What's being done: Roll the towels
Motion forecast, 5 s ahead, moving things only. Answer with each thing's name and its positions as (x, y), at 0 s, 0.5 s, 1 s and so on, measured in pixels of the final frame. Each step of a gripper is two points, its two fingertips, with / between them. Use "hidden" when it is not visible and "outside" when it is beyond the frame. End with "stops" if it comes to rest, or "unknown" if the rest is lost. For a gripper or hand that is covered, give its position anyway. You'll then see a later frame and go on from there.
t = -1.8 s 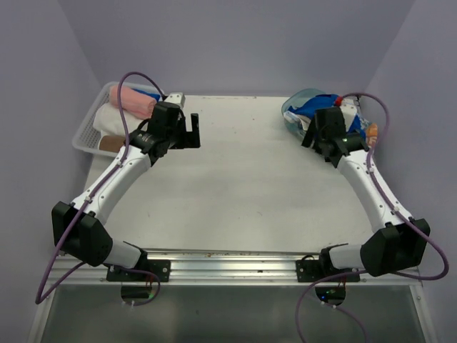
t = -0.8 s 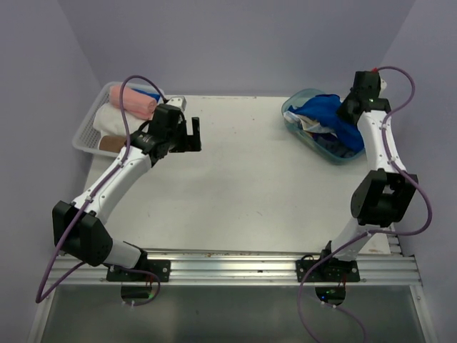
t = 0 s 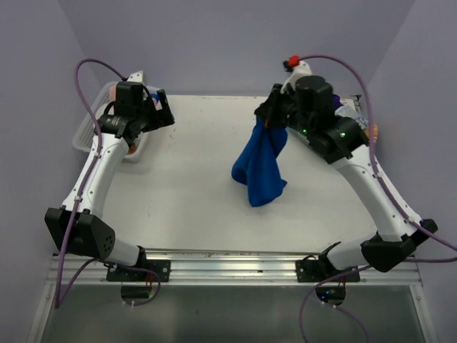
blue towel: (260, 164) (244, 174) (256, 184) (264, 191) (264, 191) (256, 180) (239, 128) (247, 154) (244, 154) stops
robot's left gripper: (149, 125)/(174, 118) (159, 131)/(182, 125) (201, 157)/(221, 155) (220, 159)/(239, 157) (235, 163)/(245, 164) (237, 157)/(237, 157) (186, 75)/(186, 75) (171, 145)/(178, 142) (163, 160)/(177, 154) (167, 170)/(180, 165) (178, 165)/(178, 165)
robot's right gripper: (259, 110)/(259, 110) (252, 125)/(252, 125) (305, 170)/(305, 170) (299, 172)/(299, 172) (294, 171)/(294, 171) (294, 170)/(294, 170) (298, 113)/(298, 113) (292, 177)/(304, 181) (299, 178)/(314, 184) (293, 178)/(308, 184) (293, 178)/(309, 184)

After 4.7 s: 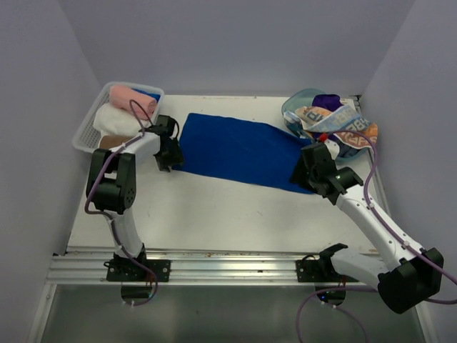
blue towel: (241, 152) (242, 153) (243, 160) (243, 160) (242, 160) (240, 160) (239, 160) (231, 148) (230, 163) (233, 189) (236, 176)
robot's left gripper: (170, 170)/(181, 166) (177, 162)/(177, 162) (166, 167)/(166, 167) (167, 170)/(167, 170) (164, 170)/(164, 170) (161, 170)/(161, 170) (160, 161)/(160, 161) (150, 112)/(150, 112) (140, 115)/(140, 115) (130, 146)/(130, 146) (159, 150)/(159, 150)
robot's right gripper: (293, 178)/(308, 184) (296, 179)/(316, 188) (302, 193)/(317, 203) (298, 198)/(309, 206) (298, 194)/(308, 202) (300, 194)/(306, 199) (308, 182)/(308, 182) (333, 135)/(333, 135) (349, 151)/(349, 151) (356, 182)/(356, 182) (318, 161)/(318, 161)

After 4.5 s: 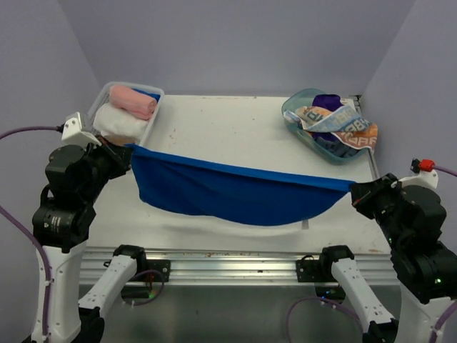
blue towel: (233, 191) (237, 175) (240, 160) (244, 144) (241, 161) (238, 178) (235, 192) (234, 189) (233, 195) (233, 198) (233, 200)
robot's left gripper: (131, 147)/(131, 147) (161, 151)/(161, 151) (164, 142)/(164, 142) (146, 111)/(146, 111) (121, 129)/(121, 129) (135, 159)/(135, 159) (166, 152)/(166, 152) (165, 152)/(165, 152) (157, 172)/(157, 172) (154, 178)/(154, 178) (158, 197)/(158, 197)
robot's right gripper: (353, 183)/(353, 183) (316, 161)/(316, 161) (318, 159)/(318, 159) (345, 133)/(345, 133) (372, 156)/(372, 156) (338, 189)/(338, 189) (313, 162)/(313, 162) (315, 165)/(315, 165) (315, 195)/(315, 195) (317, 203)/(317, 203) (313, 219)/(313, 219)

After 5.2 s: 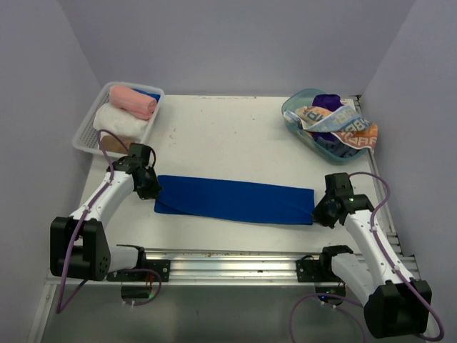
blue towel: (233, 200) (234, 202) (234, 202) (234, 202) (234, 202) (247, 199) (259, 196) (254, 196) (239, 199) (233, 200) (232, 202)
robot's left gripper: (158, 196)/(158, 196) (153, 199)/(161, 196) (168, 180)/(176, 177) (176, 190)/(183, 188) (163, 186)/(171, 184) (165, 191)/(171, 189) (191, 196)/(197, 194) (183, 183)/(189, 181) (185, 199)/(190, 198) (188, 199)/(193, 197) (189, 198)/(194, 197)
robot's right gripper: (313, 220)/(313, 220) (308, 214)/(319, 222) (311, 198)/(312, 199) (303, 204)/(312, 210) (305, 205)/(316, 211) (313, 207)/(313, 207) (337, 184)/(337, 184) (310, 163)/(310, 163) (246, 170)/(246, 170) (214, 181)/(214, 181) (208, 185)/(208, 185)

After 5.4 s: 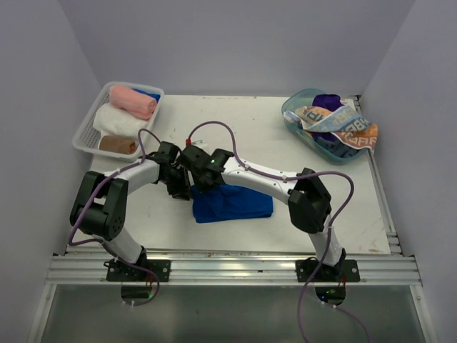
blue towel: (231, 202) (231, 202) (231, 200) (231, 199) (231, 200) (231, 202) (230, 204) (236, 202) (242, 198) stops
robot's left gripper: (189, 198)/(194, 197) (176, 188)/(181, 186) (198, 183)/(203, 183) (191, 180)/(196, 179) (200, 195)/(204, 194) (194, 213)/(198, 213) (195, 212)/(199, 212) (209, 180)/(213, 180) (209, 160)/(213, 160) (213, 187)/(217, 187) (218, 164)/(222, 164)
robot's right gripper: (203, 189)/(206, 188) (222, 177)/(228, 176) (254, 178)/(256, 178) (256, 178)/(259, 179) (260, 180)/(263, 180) (262, 207)/(262, 207) (267, 214)/(267, 214) (247, 228)/(248, 228) (265, 192)/(267, 192) (271, 205)/(272, 205) (261, 220)/(262, 220)

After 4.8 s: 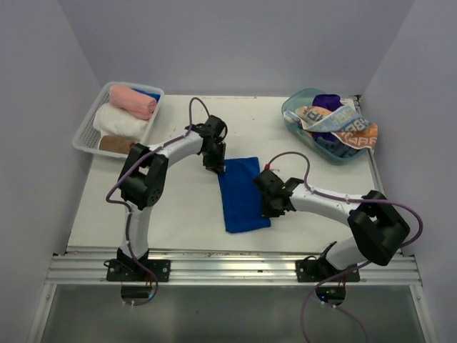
robot's left gripper: (219, 173)/(223, 173) (207, 173)/(213, 173) (210, 215)/(218, 216) (218, 226)/(222, 226) (217, 226)/(224, 226) (217, 232)/(223, 232) (220, 231)/(221, 231) (224, 223)/(224, 223) (227, 204)/(227, 204) (222, 197)/(222, 197) (217, 196)/(221, 196)
robot's right gripper: (265, 215)/(265, 215) (258, 206)/(261, 207) (262, 219)/(264, 219) (260, 228)/(263, 228) (260, 225)/(268, 226) (262, 232)/(270, 233) (261, 232)/(265, 232) (263, 229)/(263, 229) (260, 209)/(260, 209) (262, 201)/(262, 201) (260, 199)/(262, 199)

